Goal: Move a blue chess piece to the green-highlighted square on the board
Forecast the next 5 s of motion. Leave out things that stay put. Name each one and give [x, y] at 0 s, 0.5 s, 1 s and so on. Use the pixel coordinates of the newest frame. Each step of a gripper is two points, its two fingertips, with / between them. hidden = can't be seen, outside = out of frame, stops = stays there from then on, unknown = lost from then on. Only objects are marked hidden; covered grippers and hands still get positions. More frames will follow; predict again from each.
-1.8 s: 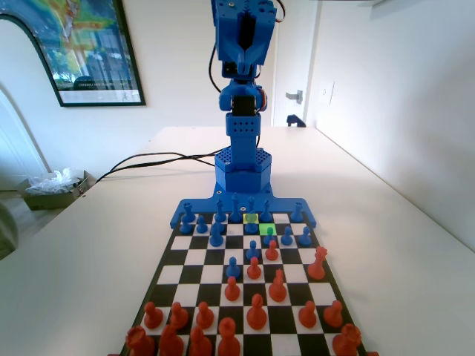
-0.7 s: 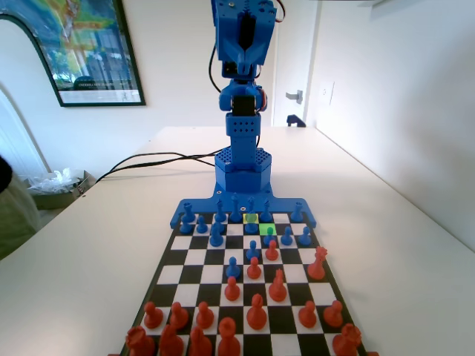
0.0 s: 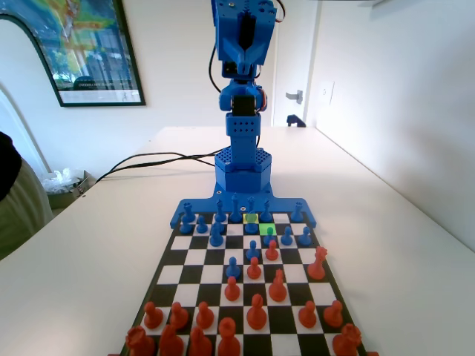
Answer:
gripper: [237, 90]/[238, 90] [237, 90]/[238, 90] [237, 90]/[238, 90] [237, 90]/[238, 90] [237, 90]/[238, 90] [237, 90]/[238, 90] [244, 85]/[244, 85] [258, 95]/[258, 95] [259, 160]/[262, 160] [251, 189]/[256, 191] [247, 201]/[251, 203]

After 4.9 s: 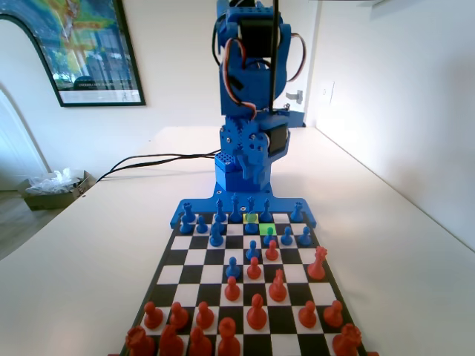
blue chess queen: [251, 211] [251, 211] [251, 211] [251, 211] [251, 211] [251, 211] [251, 211] [251, 211] [256, 202] [261, 208] [266, 214]
gripper: [247, 200]/[251, 202] [249, 202]/[253, 204] [247, 206]/[251, 208] [245, 211]/[251, 214] [245, 214]/[251, 217] [245, 215]/[250, 217] [245, 215]/[248, 217] [248, 212]/[250, 214] [253, 203]/[255, 204] [261, 208]/[264, 210] [261, 219]/[264, 221]

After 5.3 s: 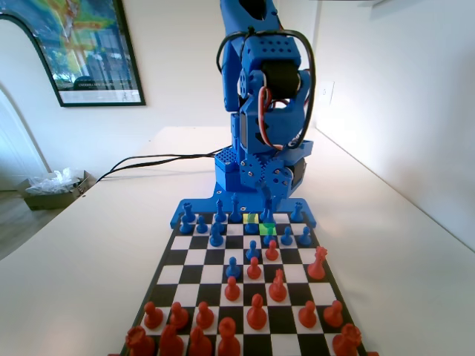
gripper: [265, 221]/[268, 223] [265, 223]/[268, 224] [264, 225]/[266, 226] [264, 225]/[266, 226] [263, 226]/[271, 229] [268, 217]/[276, 220] [265, 170]/[265, 170] [243, 102]/[243, 102] [245, 97]/[245, 97] [241, 90]/[242, 90] [239, 90]/[239, 90]

